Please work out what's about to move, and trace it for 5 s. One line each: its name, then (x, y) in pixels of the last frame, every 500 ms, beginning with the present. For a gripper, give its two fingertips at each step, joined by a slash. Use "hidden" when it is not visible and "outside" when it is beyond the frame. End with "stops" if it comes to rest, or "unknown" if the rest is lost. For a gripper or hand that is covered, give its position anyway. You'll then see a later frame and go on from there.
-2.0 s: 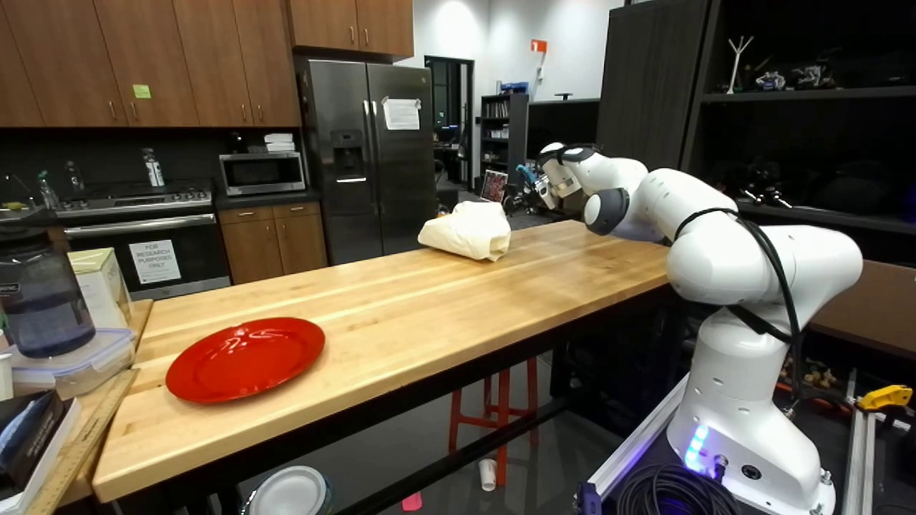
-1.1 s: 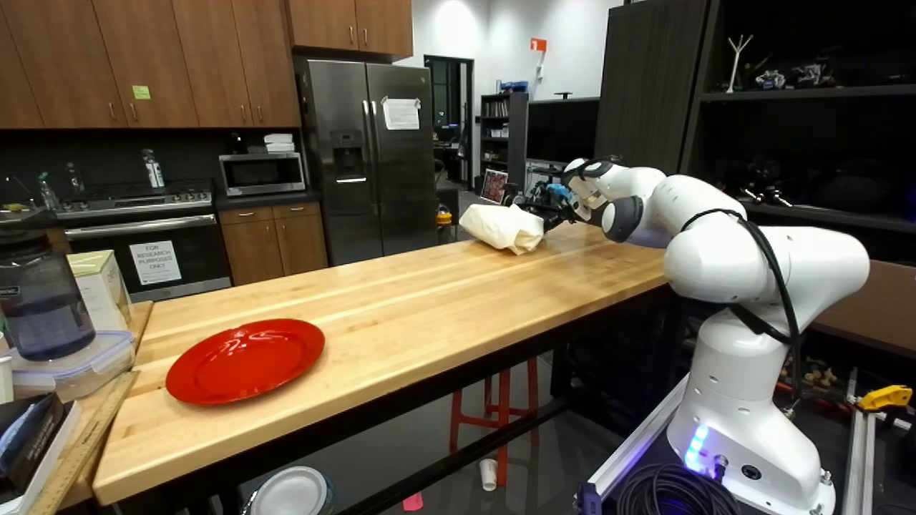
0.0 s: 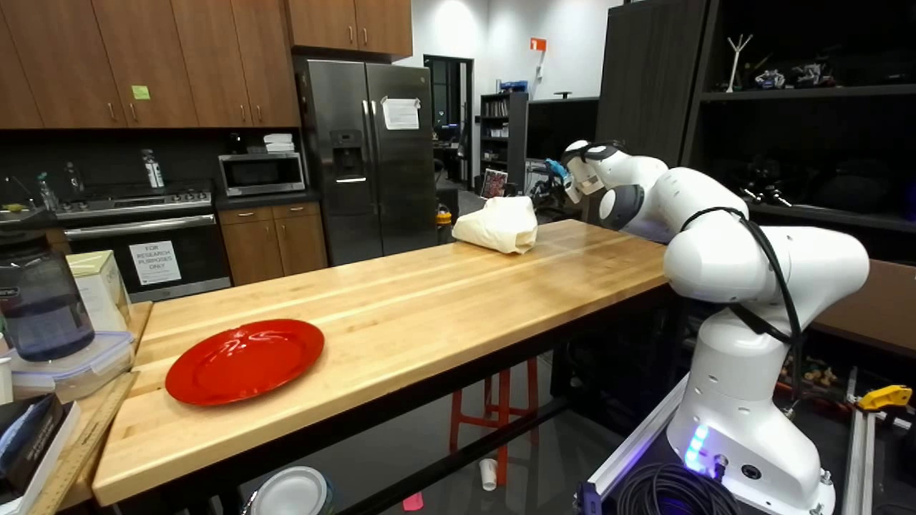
cream cloth: (498, 226) (466, 231) (441, 235) (446, 233) (481, 226) (491, 223) (500, 221) (511, 219) (527, 218) (538, 217) (537, 217)
gripper: (527, 209)/(527, 209) (495, 225)/(495, 225) (475, 232)/(475, 232) (481, 231)/(482, 231) (519, 223)/(519, 223) (542, 214)/(542, 214) (542, 210)/(542, 210) (543, 218)/(544, 219) (563, 230)/(564, 230) (572, 229)/(573, 229) (572, 228)/(572, 228)

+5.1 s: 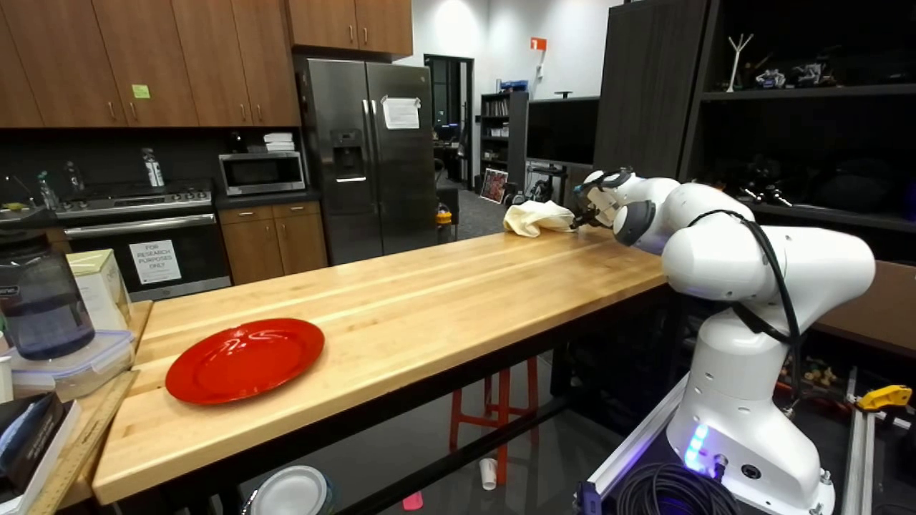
cream cloth: (537, 217) (544, 216) (548, 216) (548, 216) (549, 215) (550, 215) (556, 215) (561, 216) (560, 216) (563, 217) (569, 219)
gripper: (572, 228)/(572, 228) (579, 226)/(579, 226) (584, 223)/(584, 223) (584, 224)/(585, 224) (580, 228)/(580, 227) (585, 223)/(585, 222) (594, 220)/(594, 220) (600, 225)/(600, 225) (596, 233)/(596, 232) (598, 232)/(598, 231) (609, 228)/(609, 227)

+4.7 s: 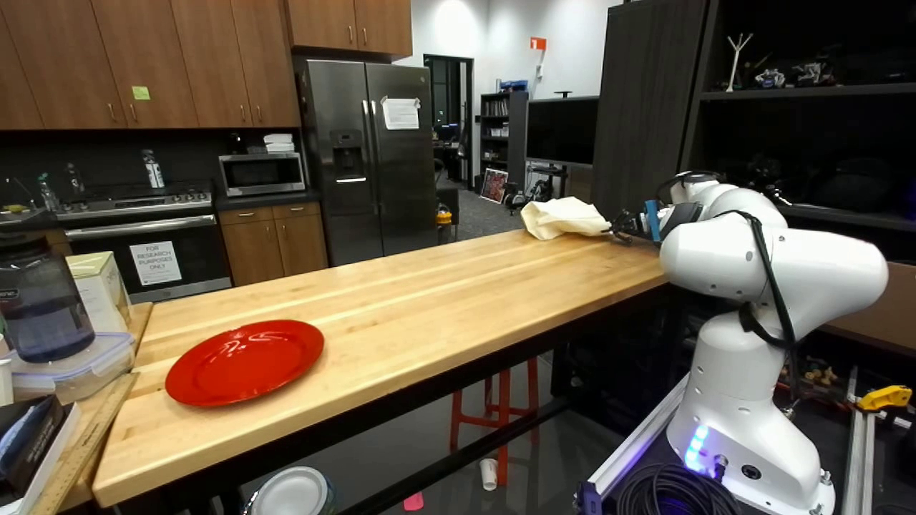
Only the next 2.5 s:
cream cloth: (564, 217) (571, 220) (579, 222) stops
gripper: (601, 231)/(600, 230) (614, 227)/(614, 226) (624, 226)/(624, 225) (629, 229)/(629, 223) (635, 234)/(634, 215) (645, 236)/(643, 210)

